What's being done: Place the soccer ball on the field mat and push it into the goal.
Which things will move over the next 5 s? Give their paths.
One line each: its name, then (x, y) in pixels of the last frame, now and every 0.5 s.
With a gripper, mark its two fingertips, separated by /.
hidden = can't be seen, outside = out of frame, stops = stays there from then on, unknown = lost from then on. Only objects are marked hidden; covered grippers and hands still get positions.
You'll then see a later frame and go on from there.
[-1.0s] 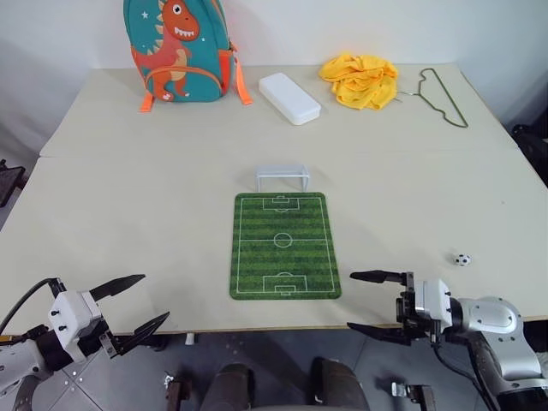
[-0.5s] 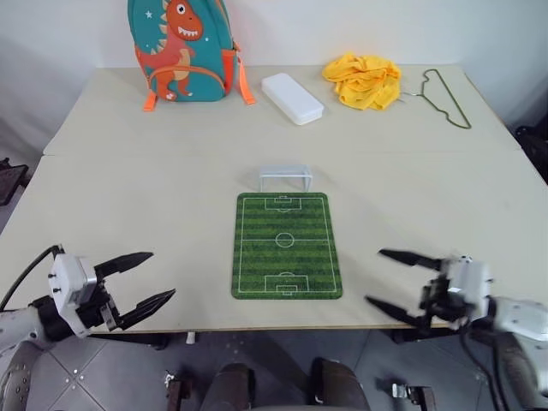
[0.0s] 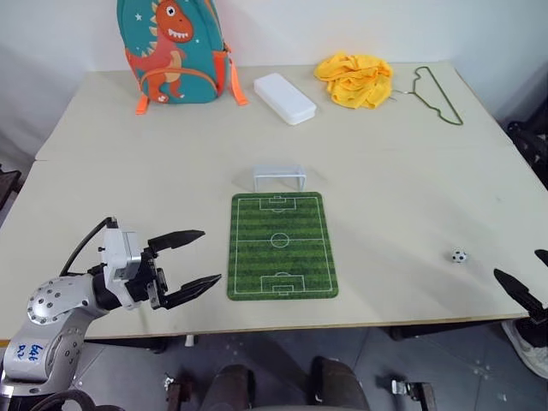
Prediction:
small soccer ball: (460, 257) (460, 257) (452, 251) (443, 244) (402, 236) (295, 278) (272, 286) stops
left gripper: (205, 233)/(222, 275) (211, 240)/(224, 284) (214, 242)/(225, 287) (213, 243)/(224, 290) (210, 247)/(219, 296) (201, 269)/(212, 318) (196, 271)/(210, 319) (196, 267)/(210, 314) (196, 265)/(211, 312) (196, 263)/(211, 309) (193, 260)/(209, 307)
right gripper: (534, 251)/(494, 270) (492, 235)/(467, 262) (470, 236)/(451, 258) (450, 234)/(438, 251) (400, 229)/(396, 244) (291, 271)/(294, 288) (268, 277)/(271, 295) (269, 274)/(271, 289) (269, 274)/(271, 289) (265, 269)/(270, 292) (286, 259)/(295, 285)

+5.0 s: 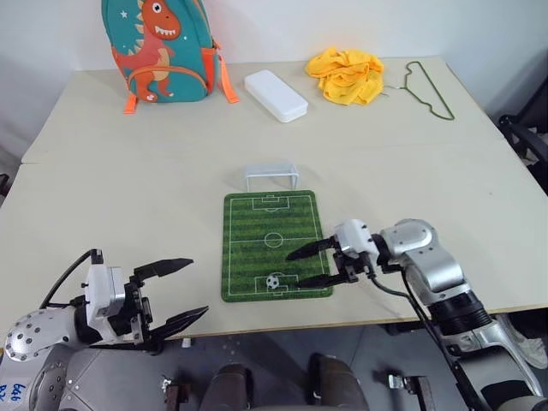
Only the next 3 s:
small soccer ball: (273, 282) (272, 277) (271, 270) (271, 261) (270, 248) (265, 234) (259, 221)
green soccer field mat: (275, 247) (273, 241) (270, 233) (269, 226) (268, 226) (265, 226) (261, 226)
white miniature goal: (272, 177) (269, 173) (266, 167) (263, 162) (263, 162) (259, 161) (253, 161)
left gripper: (193, 260)/(209, 307) (190, 260)/(205, 307) (189, 261)/(203, 308) (188, 260)/(201, 308) (187, 257)/(201, 303) (184, 252)/(202, 297) (181, 247)/(202, 291)
right gripper: (286, 259)/(295, 285) (285, 263)/(289, 281) (268, 272)/(270, 283) (255, 278)/(255, 283) (255, 273)/(255, 278) (252, 254)/(252, 259) (247, 234)/(247, 239)

